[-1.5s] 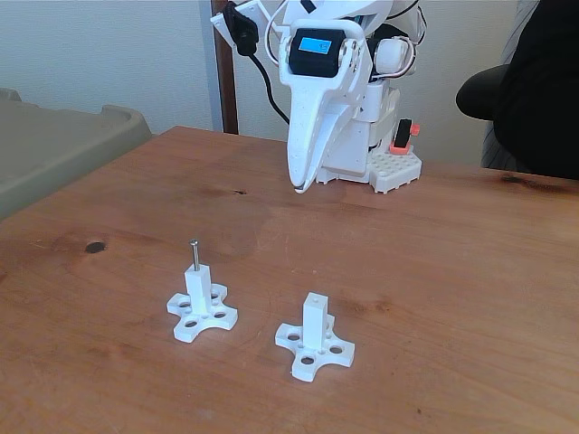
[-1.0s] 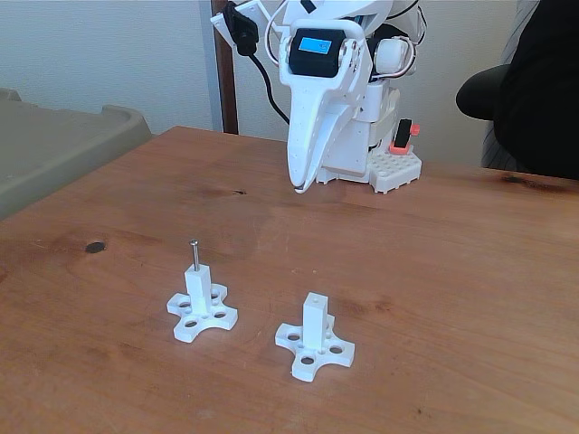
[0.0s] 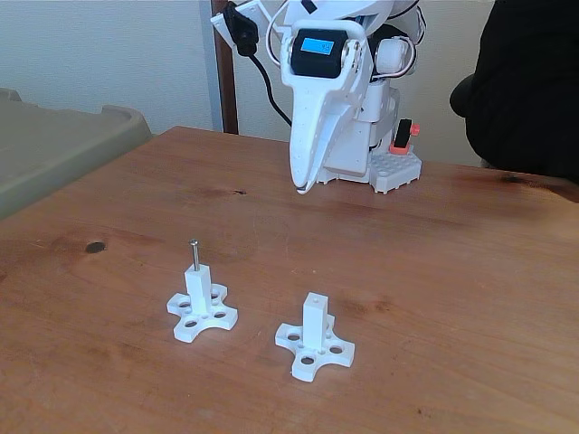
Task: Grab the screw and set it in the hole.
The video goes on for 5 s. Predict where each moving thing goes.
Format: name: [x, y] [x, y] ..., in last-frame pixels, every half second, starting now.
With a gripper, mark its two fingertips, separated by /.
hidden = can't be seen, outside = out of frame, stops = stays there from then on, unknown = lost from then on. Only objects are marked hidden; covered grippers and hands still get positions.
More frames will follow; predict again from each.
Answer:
gripper: [302, 191]/[302, 191] [303, 183]/[303, 183] [305, 151]/[305, 151] [296, 131]/[296, 131] [263, 150]/[263, 150] [210, 164]/[210, 164] [210, 201]/[201, 205] [204, 206]/[185, 214] [205, 216]/[175, 231] [209, 226]/[179, 244] [204, 240]/[173, 258]

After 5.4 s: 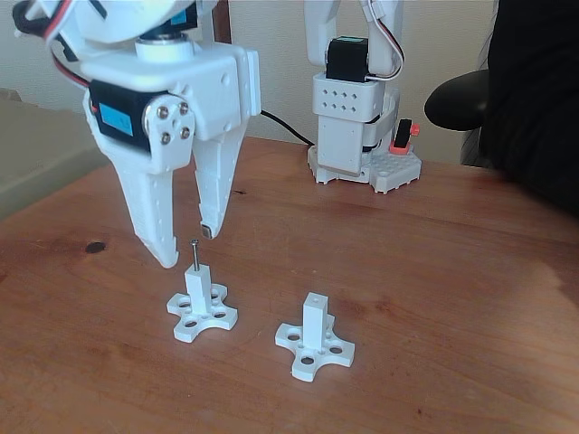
gripper: [204, 242]/[174, 261] [201, 248]/[170, 267] [202, 252]/[172, 272] [202, 252]/[172, 271] [201, 258]/[171, 277] [200, 258]/[169, 278] [201, 259]/[170, 279] [202, 259]/[176, 276] [202, 259]/[178, 274] [192, 261]/[169, 275] [192, 260]/[179, 269]

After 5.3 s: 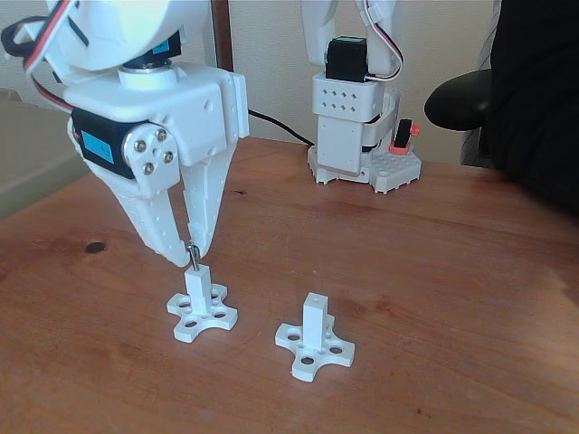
silver screw: [194, 258] [194, 257] [194, 256] [211, 232] [267, 230] [321, 245] [322, 257] [322, 266] [320, 274] [318, 282] [318, 283]
gripper: [192, 259]/[185, 264] [190, 260]/[187, 262] [192, 258]/[190, 260] [198, 239]/[196, 241] [259, 218]/[257, 219] [320, 250]/[319, 251] [319, 256]/[317, 258] [318, 274]/[317, 276] [318, 279]/[317, 281] [314, 282]/[312, 284] [312, 285]/[311, 287]

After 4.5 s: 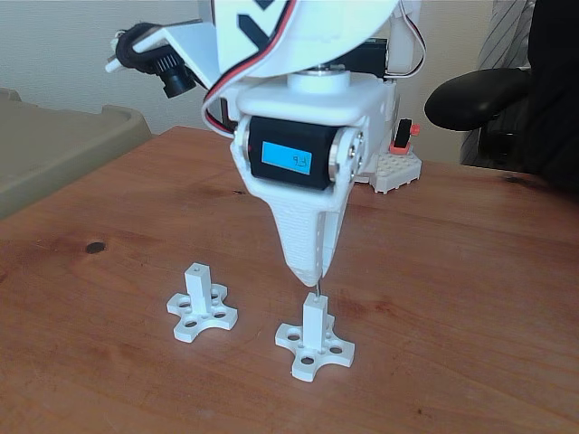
gripper: [314, 282]/[312, 284] [312, 285]/[311, 287] [313, 288]/[312, 290] [313, 289]/[312, 290] [313, 289]/[312, 290] [309, 288]/[307, 290] [313, 289]/[312, 290] [313, 293]/[312, 295] [313, 292]/[312, 294] [316, 288]/[307, 298] [302, 276]/[289, 290]

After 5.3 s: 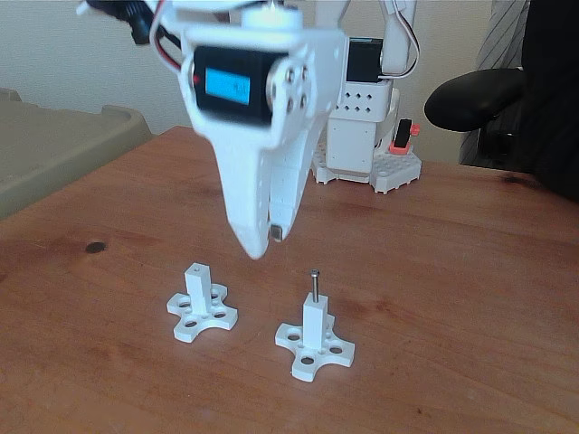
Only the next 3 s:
gripper: [273, 244]/[258, 254] [284, 197]/[284, 197] [304, 209]/[304, 209] [311, 202]/[311, 202] [304, 191]/[304, 191] stops

